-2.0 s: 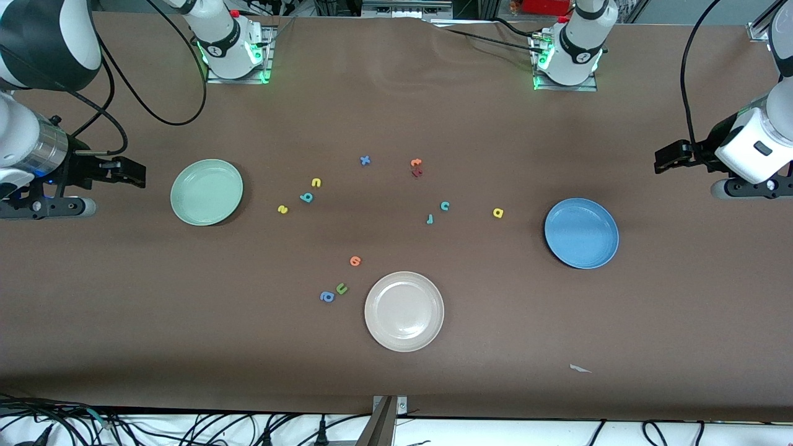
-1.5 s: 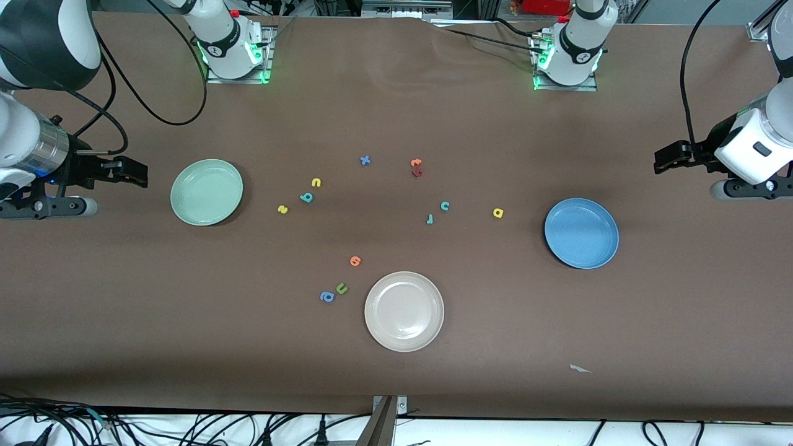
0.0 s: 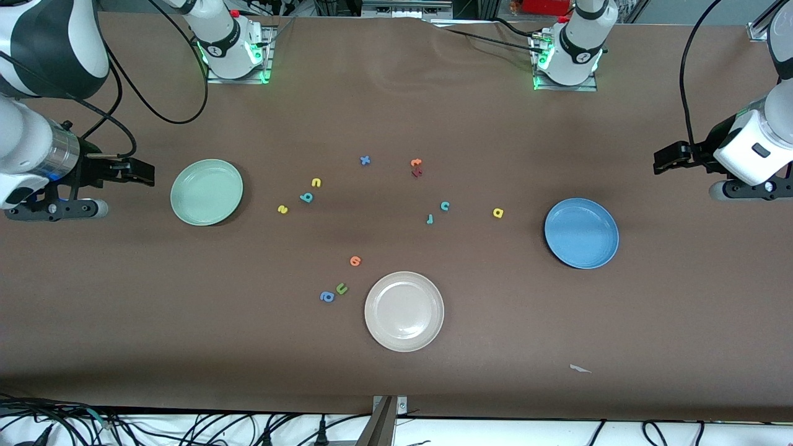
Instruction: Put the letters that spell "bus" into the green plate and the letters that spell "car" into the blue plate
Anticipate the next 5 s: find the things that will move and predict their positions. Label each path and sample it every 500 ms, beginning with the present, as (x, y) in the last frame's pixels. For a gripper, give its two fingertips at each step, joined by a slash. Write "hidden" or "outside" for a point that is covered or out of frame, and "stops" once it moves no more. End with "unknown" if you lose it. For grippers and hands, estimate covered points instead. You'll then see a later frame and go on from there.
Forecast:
robot's left gripper: (657, 166)/(706, 163) (657, 166)/(706, 163) (656, 166)/(705, 163) (656, 166)/(705, 163) (656, 166)/(705, 163) (656, 166)/(704, 163) (609, 171)/(653, 172) (542, 197)/(579, 198) (502, 199)/(535, 198) (488, 205)/(519, 203) (485, 207)/(511, 205)
robot's right gripper: (105, 184)/(151, 182) (106, 184)/(152, 182) (107, 184)/(154, 182) (113, 183)/(159, 182) (113, 183)/(160, 182) (149, 177)/(193, 184) (233, 180)/(268, 194) (265, 182)/(293, 196) (287, 182)/(312, 197) (290, 186)/(313, 200) (296, 190)/(313, 200)

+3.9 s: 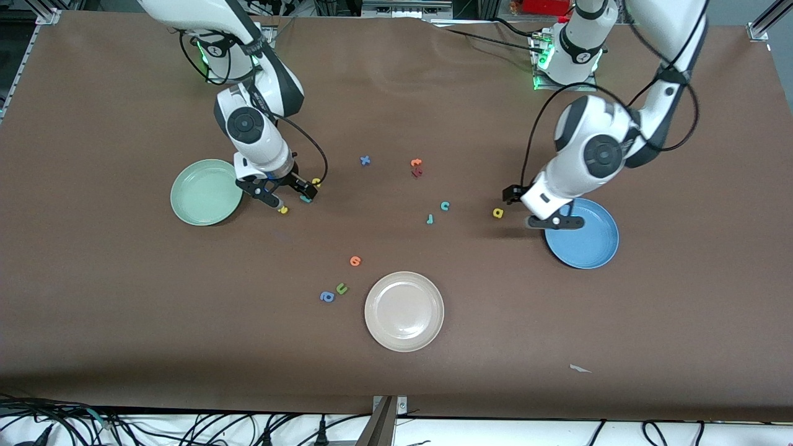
yellow letter a: (498, 213) hidden hidden hidden hidden hidden hidden (563, 233) hidden (563, 233) (563, 233)
robot's left gripper: (511, 197)/(545, 197) (489, 203)/(520, 201) (486, 206)/(514, 204) (489, 209)/(505, 207) (492, 210)/(502, 209) (497, 210)/(507, 209) (550, 215)/(561, 215) (561, 220)/(583, 223) (516, 222)/(550, 221) (465, 210)/(496, 205) (437, 196)/(467, 189)
robot's right gripper: (284, 181)/(309, 196) (289, 185)/(313, 200) (294, 189)/(312, 200) (302, 193)/(311, 198) (301, 190)/(308, 194) (259, 185)/(268, 190) (185, 189)/(195, 190) (181, 185)/(190, 186) (178, 186)/(204, 189) (224, 185)/(254, 197) (264, 195)/(290, 211)

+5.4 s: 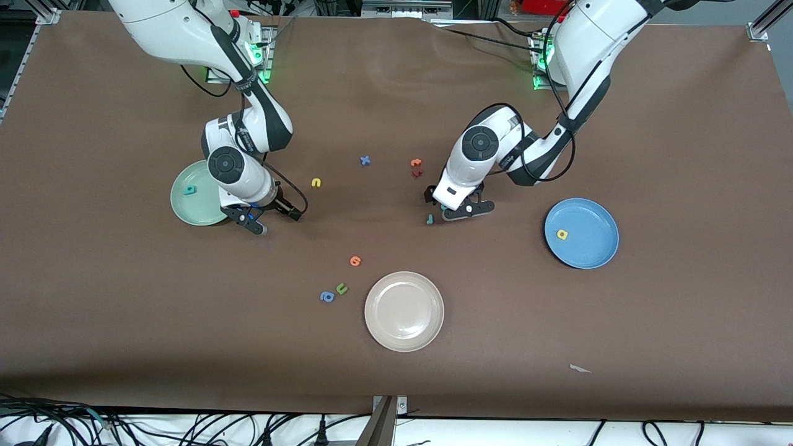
robot's left gripper: (435, 199)/(464, 192) (435, 200)/(458, 194) (441, 202)/(450, 199) (445, 205)/(454, 202) (508, 223)/(517, 221) (562, 231)/(572, 231) (545, 229)/(574, 228) (460, 228)/(491, 219) (422, 215)/(452, 205) (419, 215)/(445, 205) (423, 216)/(434, 212)
robot's right gripper: (271, 199)/(295, 215) (279, 205)/(290, 212) (279, 203)/(286, 208) (235, 193)/(243, 197) (204, 182)/(213, 185) (198, 179)/(216, 185) (224, 171)/(253, 183) (274, 170)/(300, 184) (301, 178)/(328, 185) (303, 181)/(325, 184) (310, 183)/(318, 184)

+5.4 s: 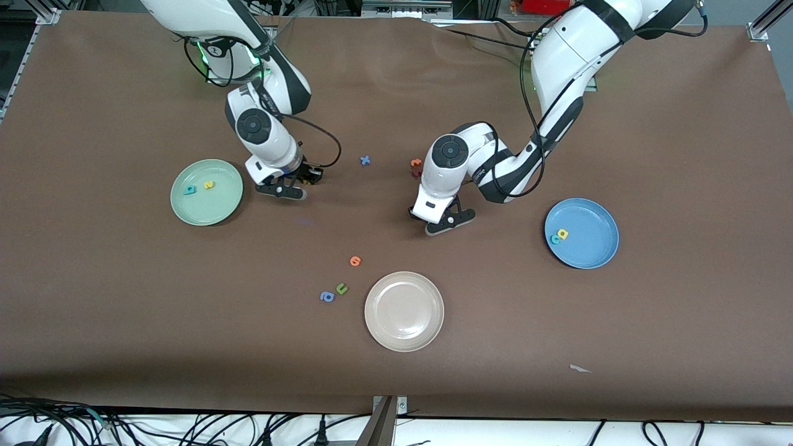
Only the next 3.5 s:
robot's left gripper: (426, 216)/(433, 213) (430, 216)/(433, 214) (454, 225)/(457, 224) (531, 225)/(535, 224) (578, 216)/(583, 216) (575, 219)/(604, 219) (596, 223)/(632, 219) (653, 197)/(698, 193)
robot's right gripper: (303, 180)/(312, 181) (250, 180)/(259, 181) (216, 174)/(224, 175) (217, 170)/(228, 172) (195, 173)/(226, 177) (154, 160)/(191, 166) (114, 152)/(158, 157) (84, 152)/(132, 157)

